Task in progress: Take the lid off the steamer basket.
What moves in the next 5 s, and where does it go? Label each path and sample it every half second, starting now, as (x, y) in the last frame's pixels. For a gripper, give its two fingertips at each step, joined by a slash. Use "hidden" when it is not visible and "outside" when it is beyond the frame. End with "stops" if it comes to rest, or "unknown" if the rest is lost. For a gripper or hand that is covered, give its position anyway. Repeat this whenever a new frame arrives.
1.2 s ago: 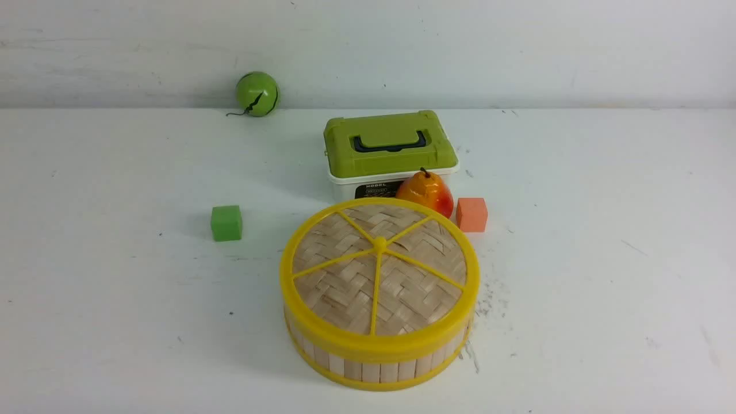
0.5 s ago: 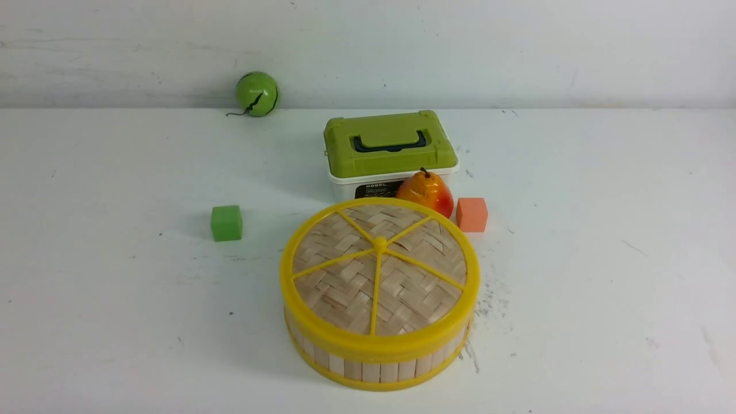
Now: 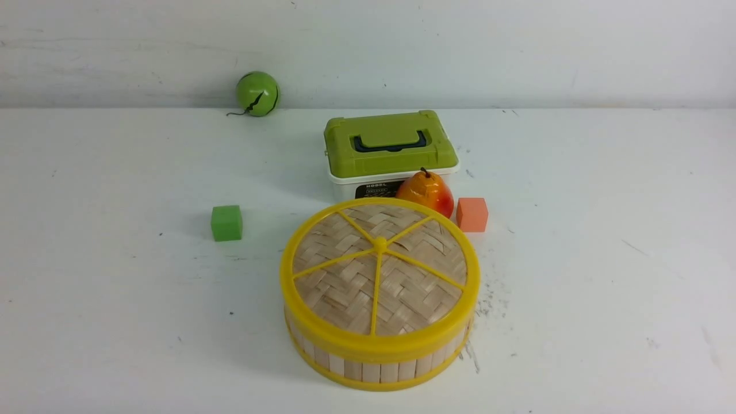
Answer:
woven steamer lid with yellow rim: (379, 274) (379, 274) (379, 274) (379, 274) (379, 274) (380, 273) (442, 284) (519, 299) (596, 314) stops
robot's right gripper: outside outside outside (621, 191)/(622, 190) (402, 229)/(422, 211) (377, 248)/(397, 234) (397, 194)/(405, 188) (629, 245)/(641, 241) (595, 288)/(607, 286) (644, 215)/(676, 210) outside

